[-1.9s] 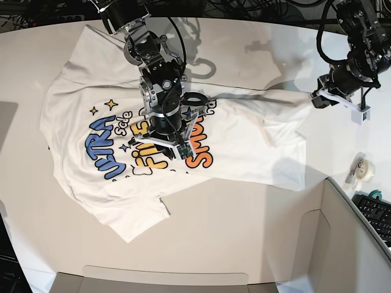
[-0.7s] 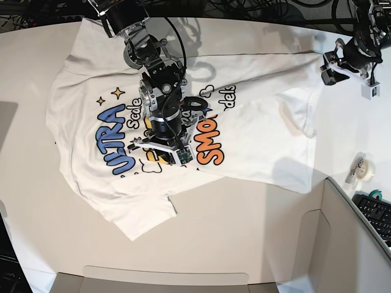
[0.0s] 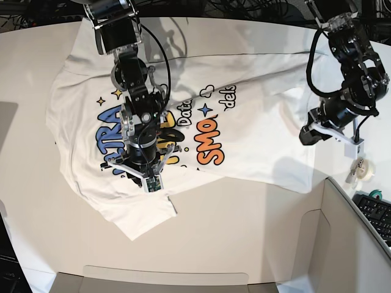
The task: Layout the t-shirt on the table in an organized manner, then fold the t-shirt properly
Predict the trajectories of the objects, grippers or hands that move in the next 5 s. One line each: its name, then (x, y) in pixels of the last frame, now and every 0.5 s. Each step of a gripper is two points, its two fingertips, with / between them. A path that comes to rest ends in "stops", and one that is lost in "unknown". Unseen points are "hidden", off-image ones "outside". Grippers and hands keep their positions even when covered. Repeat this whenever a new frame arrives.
white printed t-shirt: (171, 122) (166, 125) (160, 129) (159, 129) (159, 129) (159, 129) (159, 126) (158, 120) stops
robot's left gripper: (305, 131)/(305, 131) (293, 126)/(293, 126) (292, 116)/(292, 116) (294, 107)/(293, 107) (294, 109)/(293, 109) (293, 108)/(293, 108) (289, 105)/(288, 105) (289, 104)/(288, 104) (291, 98)/(286, 100) (291, 92)/(286, 94) (290, 88)/(285, 91)
robot's right gripper: (144, 175)/(141, 176) (135, 177)/(133, 178) (105, 188)/(103, 188) (97, 212)/(94, 212) (98, 158)/(95, 158) (104, 75)/(100, 76) (90, 50)/(87, 52) (76, 40)/(73, 41) (91, 55)/(87, 56) (80, 92)/(78, 91) (34, 66)/(27, 60)

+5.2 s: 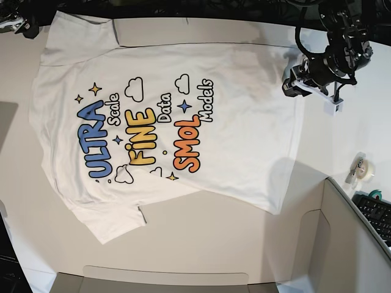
robot's left gripper: (289, 88)/(285, 91) (284, 87)/(279, 89) (284, 86)/(279, 88) (284, 84)/(279, 86) (284, 85)/(279, 87) (288, 88)/(283, 90) (331, 72)/(327, 77) (312, 57)/(310, 62) (305, 53)/(303, 59) (296, 54)/(296, 54) (296, 55)/(296, 55)
robot's right gripper: (39, 34)/(32, 27) (56, 31)/(46, 27) (52, 36)/(42, 33) (53, 47)/(46, 42) (70, 49)/(63, 44) (76, 48)/(75, 48) (75, 49)/(75, 49) (74, 49)/(74, 49) (74, 49)/(74, 49) (74, 49)/(74, 49) (71, 35)/(71, 34)

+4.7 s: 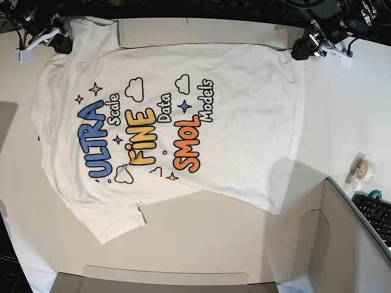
white printed t-shirt: (159, 121) (161, 117) (159, 114) (161, 127) (163, 138) (164, 141) (164, 144) stops
robot's left gripper: (296, 54)/(296, 54) (299, 60)/(299, 60) (301, 64)/(300, 64) (301, 99)/(301, 99) (304, 121)/(304, 121) (308, 117)/(308, 117) (318, 121)/(318, 121) (318, 114)/(313, 119) (320, 111)/(316, 116) (320, 107)/(315, 113) (319, 104)/(315, 109)
robot's right gripper: (73, 46)/(73, 46) (72, 30)/(72, 30) (60, 31)/(59, 31) (73, 93)/(72, 93) (76, 124)/(75, 124) (73, 123)/(73, 123) (72, 125)/(71, 125) (76, 128)/(67, 121) (62, 136)/(50, 128) (83, 82)/(76, 76) (56, 79)/(56, 67)

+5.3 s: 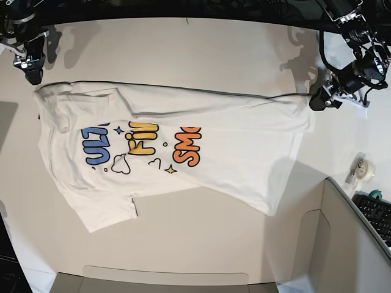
white printed t-shirt: (164, 145) (164, 145) (164, 145) (164, 145) (164, 145) (164, 145) (167, 142) (170, 139) (173, 135) (174, 120) (173, 106)
robot's left gripper: (318, 101)/(314, 107) (317, 100)/(312, 106) (317, 100)/(312, 105) (319, 93)/(314, 98) (321, 85)/(316, 91) (312, 91)/(306, 97) (308, 98)/(304, 104) (304, 99)/(304, 99) (313, 79)/(312, 79) (317, 69)/(316, 69) (323, 64)/(323, 64)
robot's right gripper: (43, 81)/(46, 68) (47, 97)/(51, 82) (53, 106)/(58, 91) (57, 100)/(57, 100) (58, 100)/(58, 100) (58, 101)/(58, 100) (57, 101)/(58, 100) (56, 98)/(56, 97) (54, 83)/(54, 82) (53, 70)/(53, 69) (40, 49)/(41, 48)

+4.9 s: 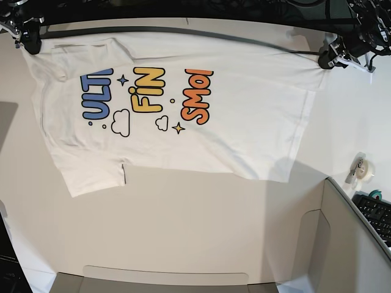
white printed t-shirt: (173, 107) (173, 98) (175, 96) (174, 96) stops
robot's left gripper: (323, 64)/(322, 65) (323, 49)/(322, 50) (323, 49)/(322, 50) (325, 48)/(321, 53) (327, 42)/(323, 49) (331, 41)/(326, 48) (342, 36)/(337, 44) (355, 55)/(349, 61) (331, 94)/(322, 96) (326, 132)/(317, 135) (313, 141)/(308, 147)
robot's right gripper: (40, 52)/(40, 52) (40, 49)/(40, 49) (42, 48)/(43, 45) (41, 41)/(42, 35) (39, 38)/(40, 33) (35, 39)/(38, 26) (33, 30)/(37, 17) (21, 61)/(17, 51) (26, 114)/(14, 112) (55, 155)/(43, 153) (63, 160)/(51, 158)

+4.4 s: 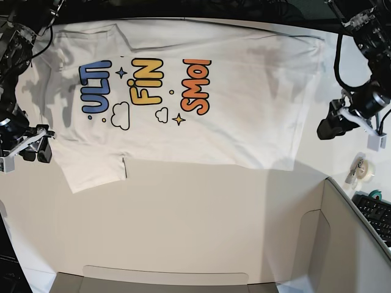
robot's left gripper: (330, 128)/(320, 130) (314, 144)/(308, 150) (306, 141)/(301, 149) (299, 151)/(292, 158) (295, 152)/(288, 158) (285, 149)/(278, 154) (279, 150)/(279, 150) stops
robot's right gripper: (50, 153)/(36, 152) (64, 157)/(52, 156) (62, 158)/(50, 157) (62, 158)/(51, 157) (63, 158)/(51, 157) (63, 158)/(52, 157) (66, 157)/(55, 156) (61, 163)/(51, 161) (56, 163)/(47, 160) (76, 162)/(67, 158) (82, 160)/(82, 160)

